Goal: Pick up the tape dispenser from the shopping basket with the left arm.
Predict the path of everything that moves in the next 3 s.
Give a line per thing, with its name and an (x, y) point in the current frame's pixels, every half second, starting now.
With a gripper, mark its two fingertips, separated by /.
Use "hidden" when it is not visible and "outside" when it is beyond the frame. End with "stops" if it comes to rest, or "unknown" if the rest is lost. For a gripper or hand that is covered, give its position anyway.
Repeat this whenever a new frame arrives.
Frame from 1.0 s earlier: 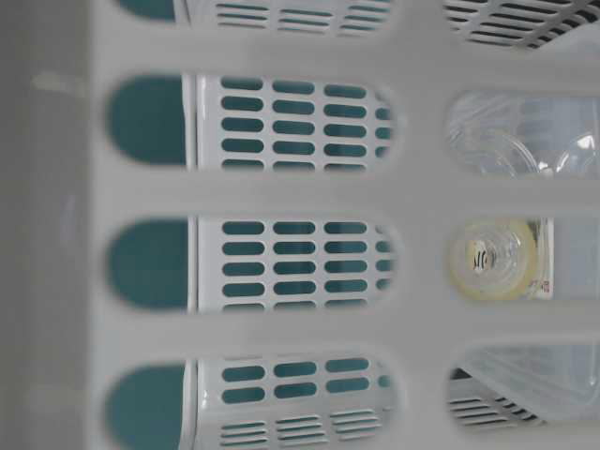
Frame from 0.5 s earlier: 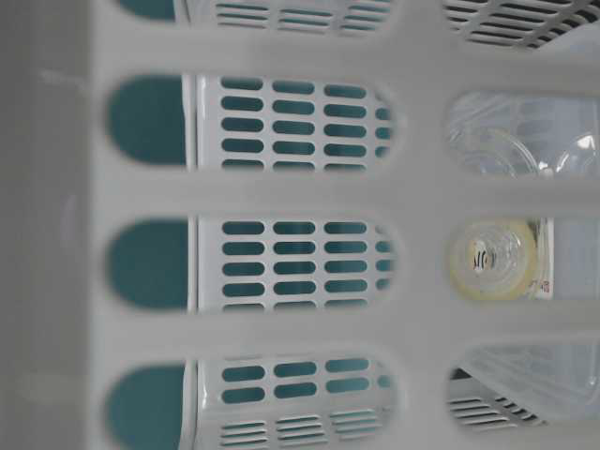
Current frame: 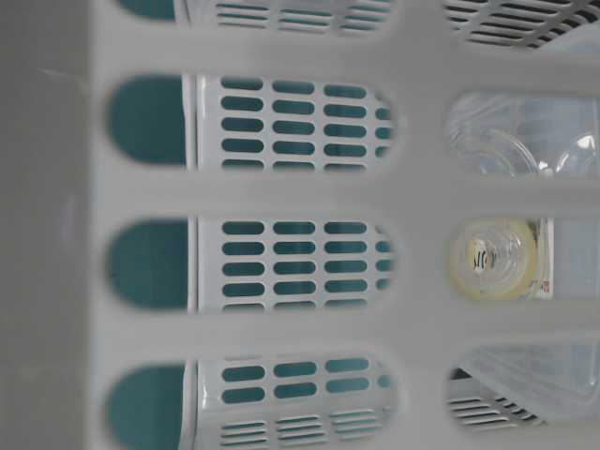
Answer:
clear tape dispenser with yellowish roll: (506, 221) (506, 221) (503, 220) (464, 218) (62, 219) (69, 219) (72, 219)
black robot gripper: outside (317, 266)/(306, 247) (460, 270)/(447, 253) (464, 268)/(454, 253) (75, 268)/(68, 253) (83, 268)/(75, 253) (86, 268)/(78, 253)

